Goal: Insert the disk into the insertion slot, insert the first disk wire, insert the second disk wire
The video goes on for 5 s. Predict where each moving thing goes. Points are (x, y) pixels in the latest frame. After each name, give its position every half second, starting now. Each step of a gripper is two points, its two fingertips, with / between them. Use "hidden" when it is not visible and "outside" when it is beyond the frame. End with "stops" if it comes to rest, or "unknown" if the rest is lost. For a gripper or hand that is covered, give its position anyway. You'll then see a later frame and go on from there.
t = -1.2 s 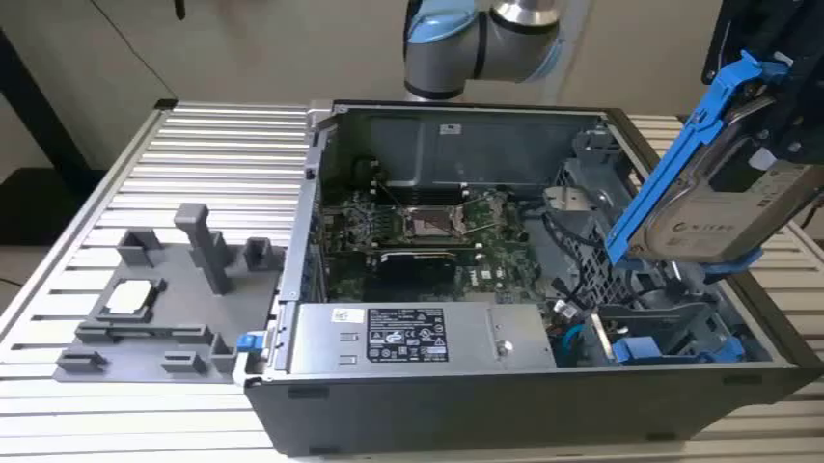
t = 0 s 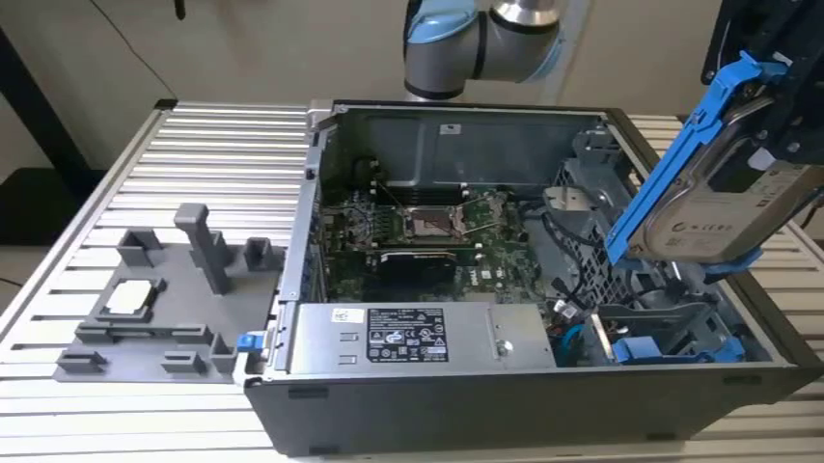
hard disk in blue caddy: (725, 179) (726, 183) (726, 188) (727, 192) (728, 197) (734, 208) (739, 218) (740, 226) (736, 233) (731, 239) (727, 246)
gripper: (703, 165)/(724, 187) (704, 166)/(724, 188) (705, 170)/(725, 193) (704, 175)/(726, 198) (703, 181)/(726, 204) (706, 189)/(730, 212) (715, 200)/(740, 225) (717, 206)/(743, 231) (715, 211)/(740, 236) (710, 220)/(734, 245) (705, 228)/(728, 253)

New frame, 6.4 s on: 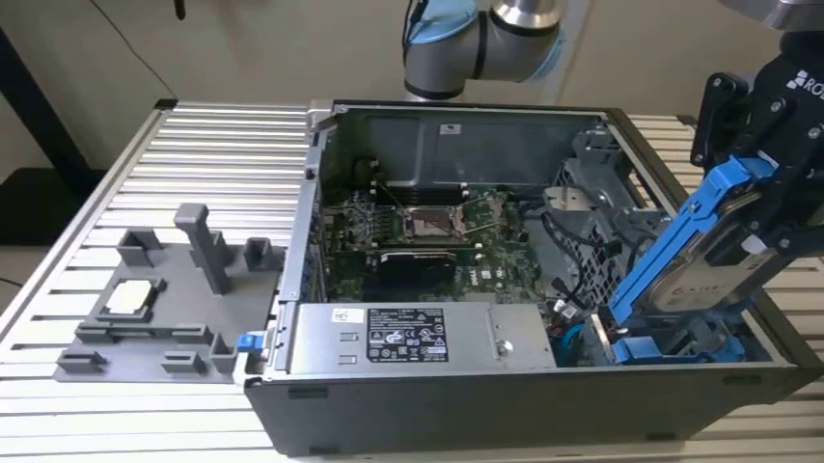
hard disk in blue caddy: (720, 255) (713, 256) (707, 258) (703, 262) (699, 270) (695, 274) (690, 280) (685, 285) (681, 291) (678, 295) (675, 298)
gripper: (700, 235)/(722, 259) (695, 237)/(716, 262) (691, 239)/(711, 263) (688, 245)/(708, 269) (686, 253)/(704, 277) (683, 258)/(700, 282) (680, 262)/(696, 286) (674, 269)/(690, 293) (669, 275)/(684, 299) (665, 281)/(680, 305) (662, 285)/(677, 308)

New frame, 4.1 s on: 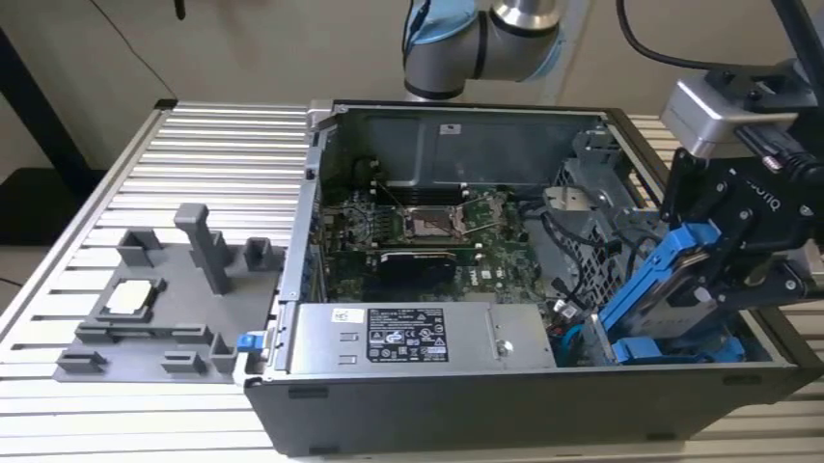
hard disk in blue caddy: (680, 292) (677, 295) (674, 298) (672, 301) (667, 308) (649, 336) (645, 343) stops
gripper: (668, 277)/(683, 300) (664, 282)/(679, 305) (661, 285)/(676, 308) (659, 288)/(673, 312) (659, 289)/(673, 312) (658, 287)/(674, 314) (655, 281)/(679, 319) (664, 271)/(689, 310) (669, 268)/(695, 306) (686, 267)/(714, 305) (700, 263)/(729, 301)

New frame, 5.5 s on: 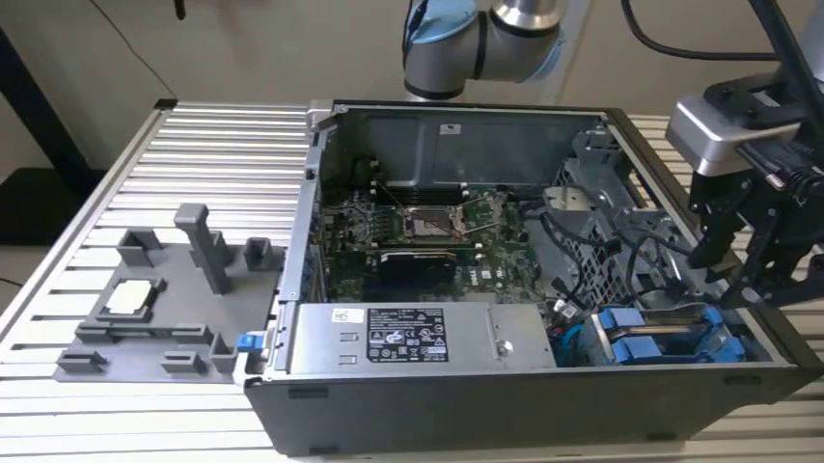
gripper: (703, 263)/(733, 301) (708, 261)/(739, 299) (708, 259)/(739, 296) (707, 257)/(738, 293) (706, 255)/(737, 290) (712, 254)/(743, 289) (708, 249)/(738, 284) stops

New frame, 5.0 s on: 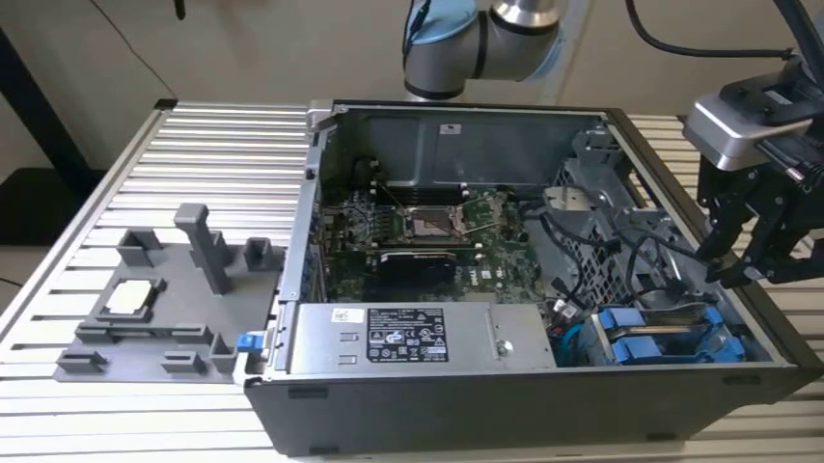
black disk cable with connector: (672, 251) (672, 251) (672, 251) (672, 251) (672, 251) (668, 251) (663, 253) (657, 256) (653, 258) stops
gripper: (712, 253)/(735, 279) (715, 258)/(731, 275) (716, 259)/(730, 274) (719, 262)/(727, 271) (720, 262)/(727, 271) (719, 262)/(726, 271) (706, 264)/(713, 273) (697, 267)/(704, 275) (694, 270)/(701, 278) (689, 273)/(695, 281) (686, 277)/(692, 285)

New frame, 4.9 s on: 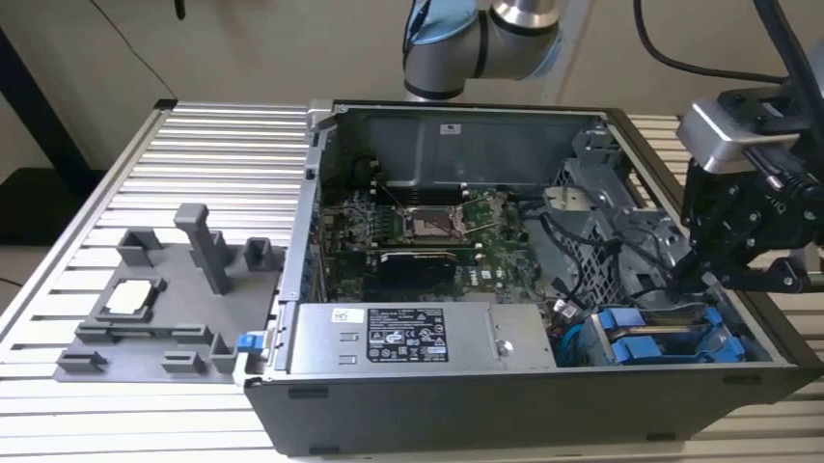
gripper: (686, 276)/(692, 284) (686, 281)/(692, 290) (689, 284)/(694, 293) (690, 288)/(695, 297) (692, 291)/(697, 300) (693, 294)/(698, 303) (692, 295)/(697, 304) stops

